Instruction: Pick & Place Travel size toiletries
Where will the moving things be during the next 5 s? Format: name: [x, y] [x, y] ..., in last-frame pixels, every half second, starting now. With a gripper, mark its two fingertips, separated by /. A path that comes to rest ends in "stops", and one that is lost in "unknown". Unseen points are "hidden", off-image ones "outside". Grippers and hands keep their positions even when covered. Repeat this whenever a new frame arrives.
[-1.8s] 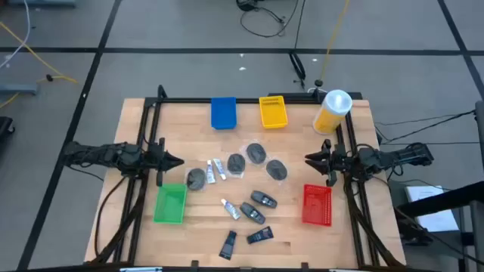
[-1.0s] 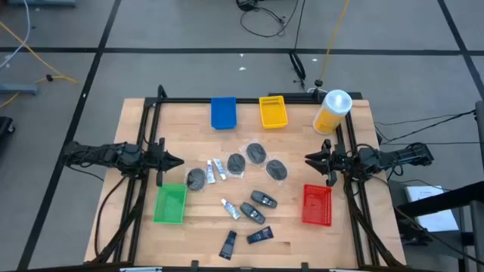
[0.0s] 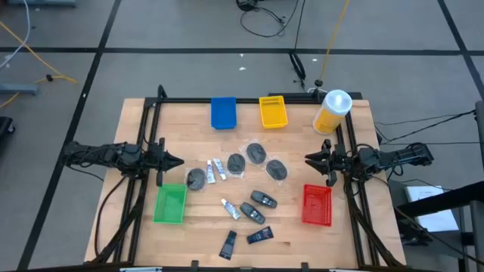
black soap in clear wrap: [277, 170] [277, 170] [277, 170] [277, 170] [277, 170] [277, 170] [277, 170] [276, 169] [275, 167] [276, 164] [289, 173]
robot's left gripper: [184, 162]/[184, 163] [184, 162]/[184, 163] [184, 160]/[184, 161] [181, 152]/[181, 153] [176, 147]/[176, 148] [175, 146]/[175, 146] [177, 147]/[176, 147] stops
robot's right gripper: [303, 164]/[302, 160] [308, 157]/[307, 154] [326, 130]/[326, 128] [307, 132]/[308, 128] [290, 143]/[294, 134] [284, 169]/[286, 157] [285, 173]/[286, 162] [285, 175]/[286, 165] [286, 174]/[287, 170] [284, 172]/[284, 172] [299, 181]/[299, 181]

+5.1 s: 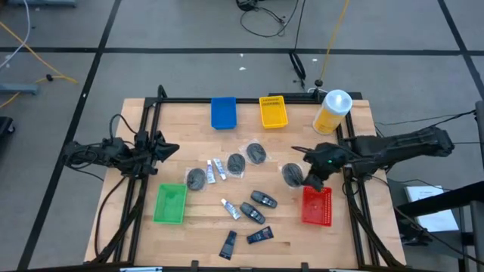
black soap in clear wrap: [293, 175] [309, 190] [318, 202] [317, 207] [317, 209] stops
robot's left gripper: [180, 147]/[180, 147] [180, 147]/[180, 147] [180, 142]/[179, 147] [181, 143]/[179, 146] [191, 149]/[190, 150] [197, 151]/[198, 151] [205, 156]/[209, 156] [205, 159]/[210, 159] [206, 163]/[212, 163] [207, 167]/[213, 167] [210, 165]/[212, 165]
robot's right gripper: [303, 186]/[303, 186] [325, 210]/[325, 210] [329, 209]/[329, 209] [324, 213]/[328, 209] [302, 184]/[304, 182] [291, 158]/[293, 154] stops

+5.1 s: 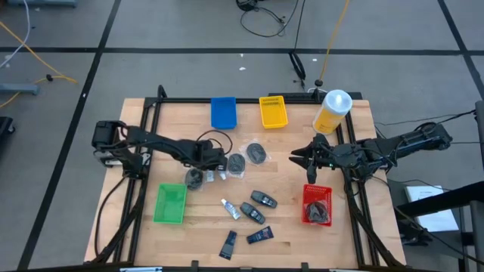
small white toothpaste tube: [210, 171] [203, 177] hidden hidden hidden hidden [171, 206] stops
robot's left gripper: [210, 165]/[212, 165] [204, 172]/[206, 172] [172, 195]/[175, 195] [167, 198]/[170, 198] [168, 196]/[173, 197] [161, 190]/[174, 193] [171, 178]/[181, 181] [172, 174]/[181, 180] stops
robot's right gripper: [289, 158]/[291, 153] [289, 157]/[291, 152] [289, 151]/[291, 147] [289, 150]/[291, 146] [288, 151]/[289, 146] [277, 161]/[278, 156] [264, 182]/[265, 172] [260, 202]/[259, 189] [266, 203]/[268, 191] [268, 201]/[270, 190] [267, 210]/[269, 196]

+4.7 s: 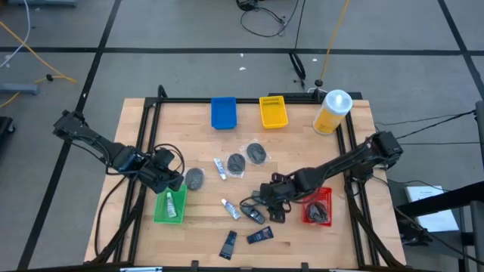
dark grey bottle: [264, 199] [264, 199] [263, 199] [263, 194] [263, 187] [263, 183] [262, 181] [260, 171] [263, 139] [269, 112] [273, 107]
robot's left gripper: [173, 173]/[182, 178] [173, 173]/[182, 178] [173, 173]/[182, 178] [173, 173]/[182, 178] [173, 173]/[182, 178] [173, 172]/[181, 178] [173, 172]/[181, 178] [174, 169]/[183, 174] [176, 153]/[186, 158] [180, 134]/[191, 137] [188, 115]/[198, 118]
robot's right gripper: [266, 210]/[267, 197] [265, 206]/[268, 192] [268, 207]/[272, 194] [269, 194]/[274, 184] [269, 190]/[272, 185] [270, 189]/[271, 186] [268, 191]/[270, 188] [263, 180]/[265, 178] [264, 148]/[267, 146] [268, 119]/[271, 118] [271, 113]/[274, 112]

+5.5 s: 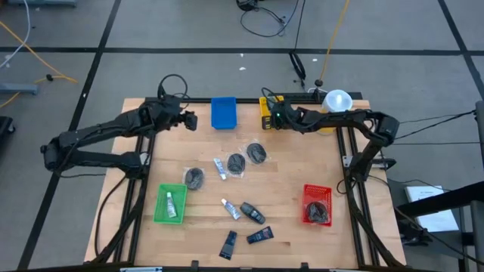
robot's left gripper: [183, 108]/[194, 112] [187, 111]/[197, 115] [195, 120]/[203, 125] [197, 147]/[203, 155] [187, 163]/[193, 171] [207, 162]/[215, 168] [213, 166]/[223, 168] [213, 163]/[223, 164] [218, 164]/[220, 164] [220, 169]/[220, 169] [201, 184]/[201, 184]
robot's right gripper: [271, 118]/[274, 118] [270, 117]/[276, 117] [269, 108]/[274, 108] [263, 118]/[266, 116] [257, 141]/[258, 139] [257, 155]/[258, 154] [257, 160]/[259, 158] [257, 163]/[258, 161] [257, 166]/[258, 164] stops

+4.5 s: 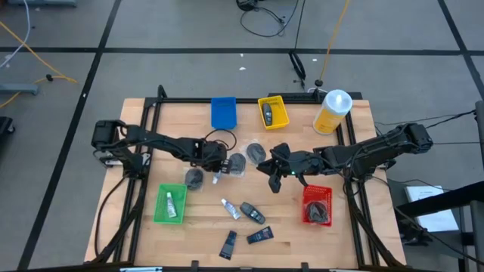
small white toothpaste tube: [219, 172] hidden hidden hidden [179, 203] stops
robot's left gripper: [220, 169]/[220, 169] [201, 184]/[201, 184] [177, 199]/[177, 200] [167, 194]/[169, 195] [164, 193]/[172, 195] [174, 169]/[180, 172] [175, 146]/[182, 148] [174, 142]/[181, 143] stops
robot's right gripper: [257, 167]/[258, 165] [257, 167]/[258, 165] [257, 167]/[258, 165] [257, 167]/[258, 165] [259, 169]/[261, 165] [253, 163]/[256, 155] [260, 154]/[262, 146] [262, 161]/[264, 153] [264, 159]/[268, 148] [265, 163]/[269, 153] [268, 159]/[268, 158]

